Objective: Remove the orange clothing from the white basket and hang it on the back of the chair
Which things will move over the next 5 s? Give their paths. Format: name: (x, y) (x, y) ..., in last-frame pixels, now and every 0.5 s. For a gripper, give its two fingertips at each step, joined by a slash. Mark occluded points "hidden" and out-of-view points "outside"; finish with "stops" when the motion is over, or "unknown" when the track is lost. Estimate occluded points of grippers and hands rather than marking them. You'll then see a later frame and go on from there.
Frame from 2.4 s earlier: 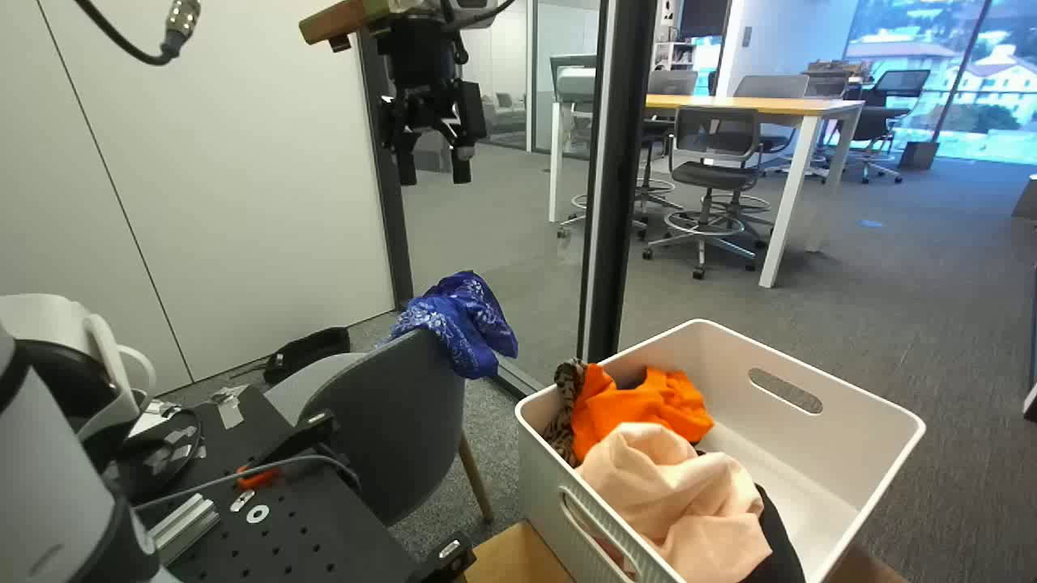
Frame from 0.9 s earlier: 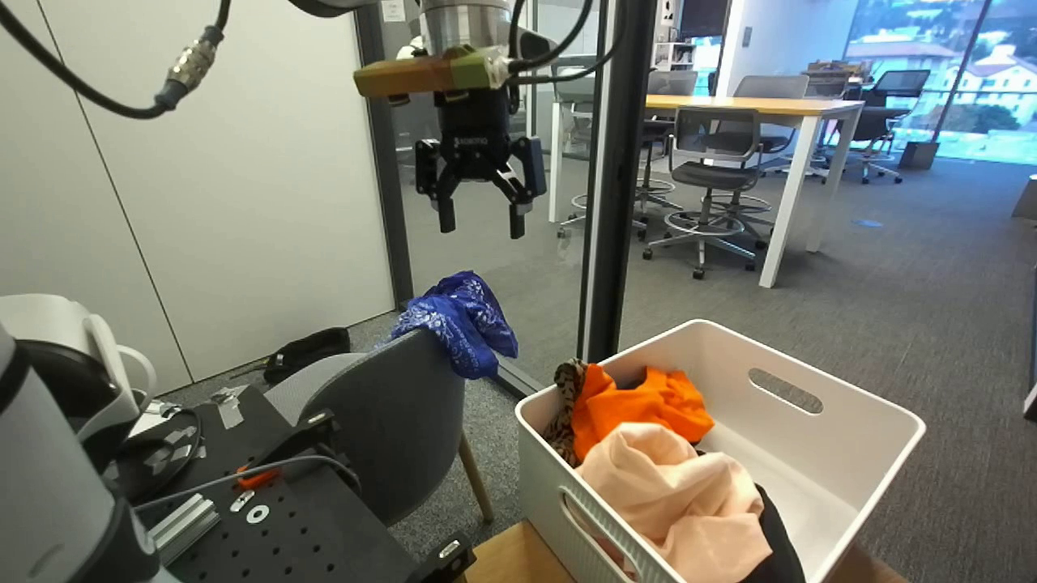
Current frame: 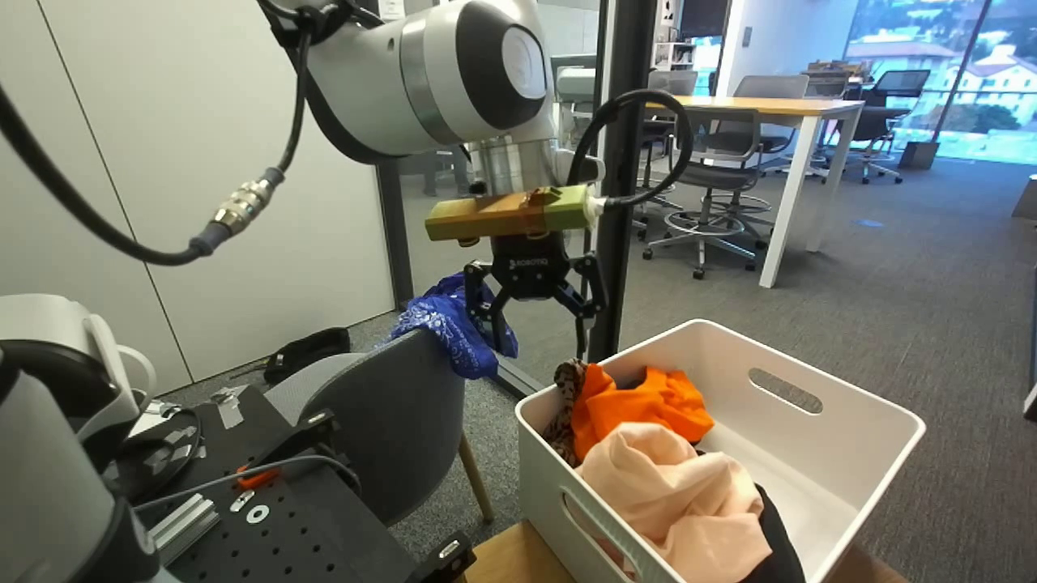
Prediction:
gripper: (581, 349)/(506, 351) (612, 397)/(535, 398) (646, 417)/(570, 414) (654, 425)/(581, 421) (658, 423)/(586, 418) (659, 423)/(586, 418) (658, 424)/(587, 418) (643, 415)/(610, 413) (626, 431)/(621, 431) (625, 435)/(620, 434) (613, 442)/(608, 441)

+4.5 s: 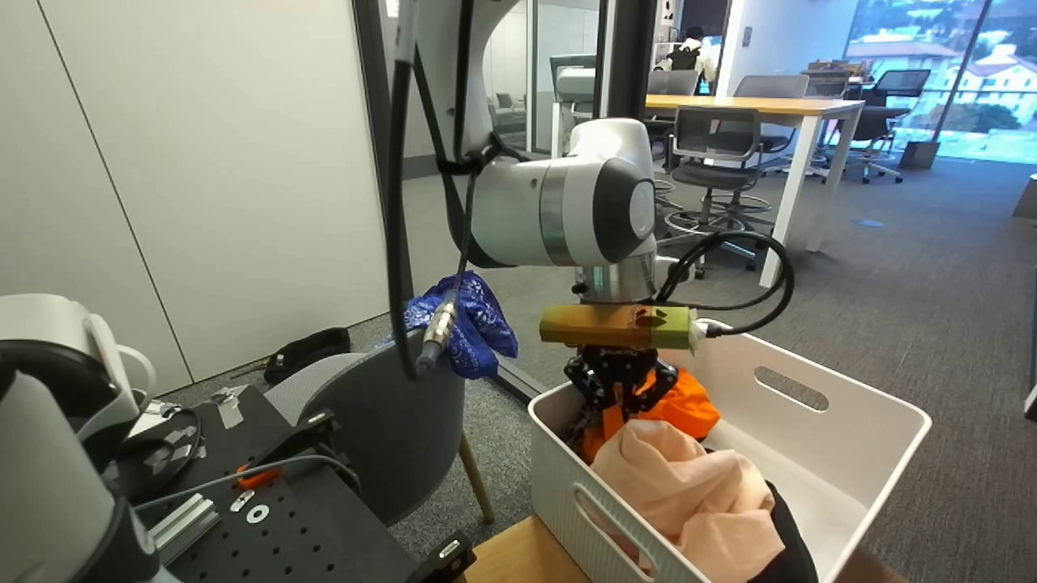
orange cloth: (645, 413) (635, 412) (612, 400) (568, 296) (507, 236) (454, 258) (413, 320) (382, 354) (384, 378) (412, 363) (417, 339)
gripper: (625, 436)/(620, 435) (612, 441)/(607, 440) (604, 379)/(599, 376) (571, 243)/(567, 240) (512, 149)/(508, 146) (452, 177)/(447, 174) (408, 251)/(404, 248) (364, 280)/(360, 277) (370, 310)/(367, 308) (410, 305)/(407, 303) (399, 268)/(397, 265)

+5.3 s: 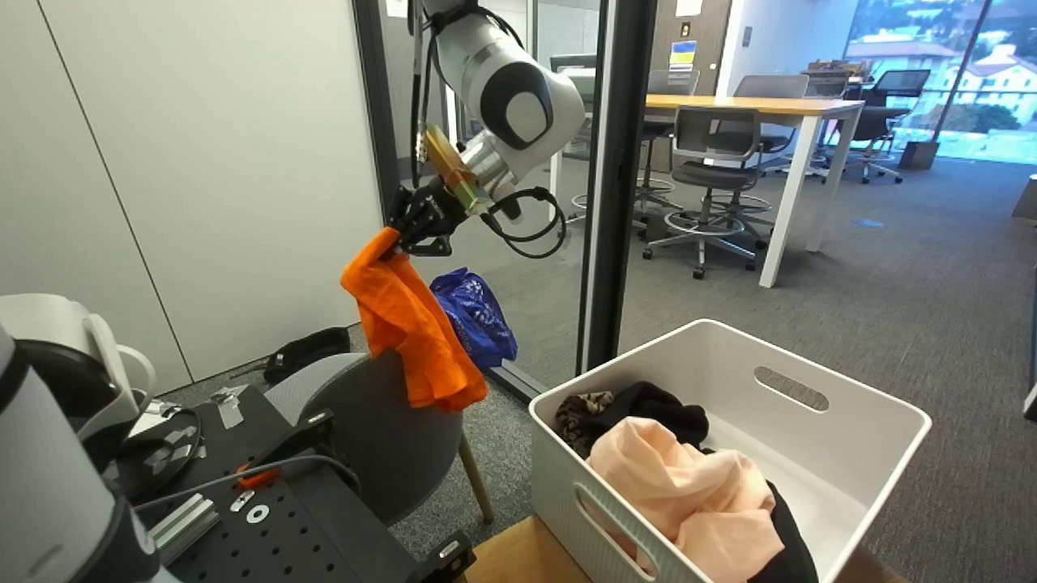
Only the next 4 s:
orange cloth: (412, 327) (407, 332) (409, 339) (412, 348) stops
gripper: (381, 261)/(380, 259) (365, 275)/(364, 272) (369, 295)/(367, 293) (373, 302)/(367, 294) (387, 312)/(365, 281) (432, 294)/(391, 268) (455, 238)/(403, 222) (463, 153)/(402, 141) outside

